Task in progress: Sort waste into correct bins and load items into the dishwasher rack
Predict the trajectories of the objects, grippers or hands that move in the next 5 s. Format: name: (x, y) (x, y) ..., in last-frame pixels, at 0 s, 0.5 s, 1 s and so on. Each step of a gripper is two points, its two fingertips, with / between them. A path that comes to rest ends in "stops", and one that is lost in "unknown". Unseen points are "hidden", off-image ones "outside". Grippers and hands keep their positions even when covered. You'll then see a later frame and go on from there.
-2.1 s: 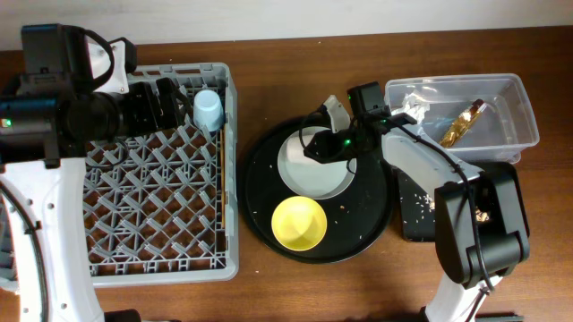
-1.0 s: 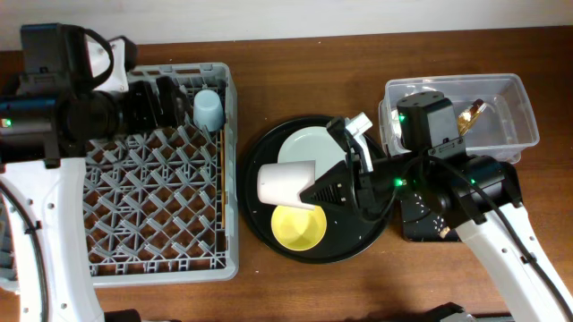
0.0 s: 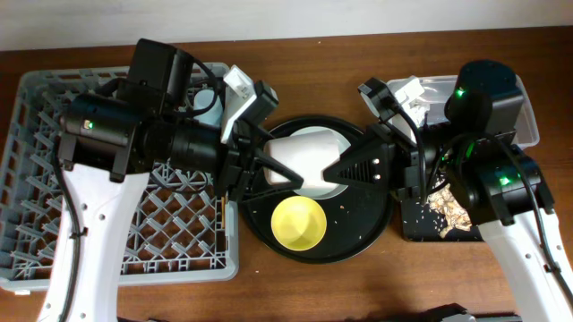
pale pink cup: (302, 159) (246, 137) (204, 143) (204, 147) (204, 152) (204, 157) (204, 157) (204, 157) (204, 157) hidden hidden
yellow bowl: (299, 223) (299, 223) (299, 223) (299, 223) (299, 223) (299, 223) (277, 196) (217, 185) (199, 195) (198, 199) (197, 203)
robot's left gripper: (294, 158)/(302, 181) (165, 137)/(197, 136) (185, 155)/(211, 152) (170, 150)/(216, 144) (299, 214)/(315, 221) (314, 235)/(325, 240) (298, 187)/(298, 187) (220, 181)/(220, 181) (193, 179)/(193, 179) (198, 191)/(197, 191) (150, 177)/(162, 171)
robot's right gripper: (325, 175)/(325, 175) (336, 177)/(322, 146) stops

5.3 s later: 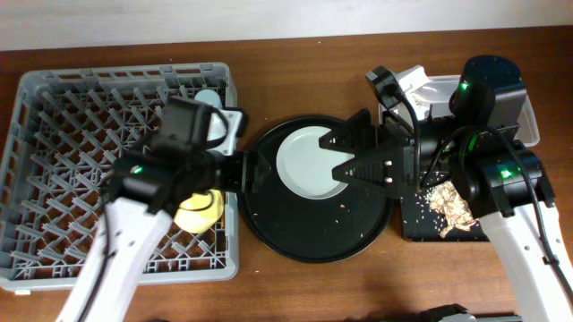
light grey plate: (316, 163) (316, 163) (314, 162) (291, 135) (267, 107) (171, 108) (159, 111) (159, 115) (169, 120) (173, 123) (173, 123)
robot's left gripper: (235, 166)/(266, 169) (291, 163)/(329, 177) (341, 165)/(359, 172) (347, 171)/(358, 176) (306, 123)/(306, 123) (158, 90)/(158, 90) (139, 86)/(139, 86) (154, 95)/(154, 95) (127, 101)/(142, 80) (85, 112)/(114, 83) (84, 113)/(113, 84)
robot's right gripper: (335, 173)/(321, 144) (522, 79)/(525, 80) (525, 80)/(527, 81) (525, 80)/(527, 82) (524, 80)/(527, 82) (525, 81)/(528, 82) (525, 81)/(527, 82) (525, 81)/(527, 82) (525, 81)/(527, 82) (522, 81)/(524, 82) (361, 233)/(340, 178)

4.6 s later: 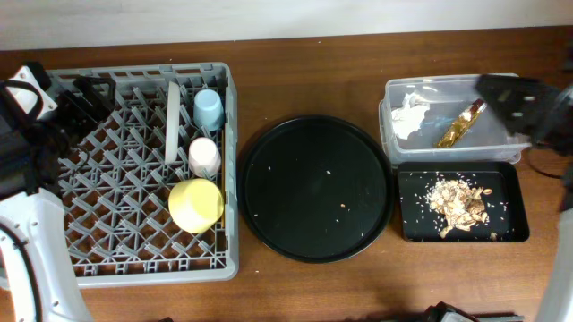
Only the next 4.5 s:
robot's left gripper: (85, 112)/(114, 83) (84, 113)/(113, 84) (84, 113)/(113, 84) (84, 113)/(113, 84) (84, 113)/(113, 84) (94, 115)/(130, 90) (127, 183)/(176, 185) (142, 207)/(190, 203) stops
robot's right gripper: (479, 83)/(480, 79) (371, 260)/(349, 193) (439, 170)/(478, 163) (389, 199)/(436, 187) stops

